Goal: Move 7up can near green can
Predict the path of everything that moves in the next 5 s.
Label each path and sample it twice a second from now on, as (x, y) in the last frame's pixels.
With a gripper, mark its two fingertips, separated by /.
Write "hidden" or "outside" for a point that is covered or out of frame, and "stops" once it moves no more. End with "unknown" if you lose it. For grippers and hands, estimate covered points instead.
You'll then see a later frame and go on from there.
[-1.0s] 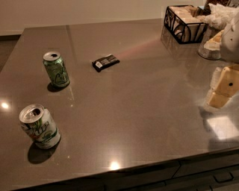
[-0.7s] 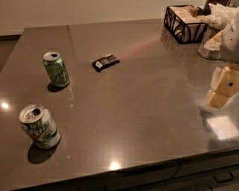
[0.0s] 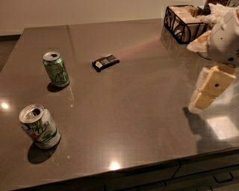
white 7up can: (40, 127) (40, 127) (40, 127) (40, 127) (40, 127) (40, 127) (40, 127) (40, 127) (40, 127) (45, 116) (52, 98)
robot gripper with yellow fingers: (192, 110)/(188, 47) (152, 121)/(149, 55) (114, 132)/(114, 65) (82, 141)/(90, 71) (56, 151)/(72, 79) (42, 155)/(60, 85) (34, 155)/(54, 87) (26, 150)/(45, 92) (17, 138)/(31, 104) (22, 121)/(36, 94) (29, 100)/(44, 77)

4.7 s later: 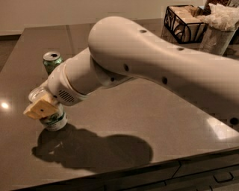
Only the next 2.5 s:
white 7up can: (48, 109) (54, 92) (57, 85) (60, 82) (62, 78) (66, 77)
robot gripper with yellow fingers: (25, 113)/(40, 87) (31, 94)/(46, 72) (36, 85)/(50, 65) (40, 81)/(54, 63) (44, 76)/(57, 60) (45, 81)/(62, 59)

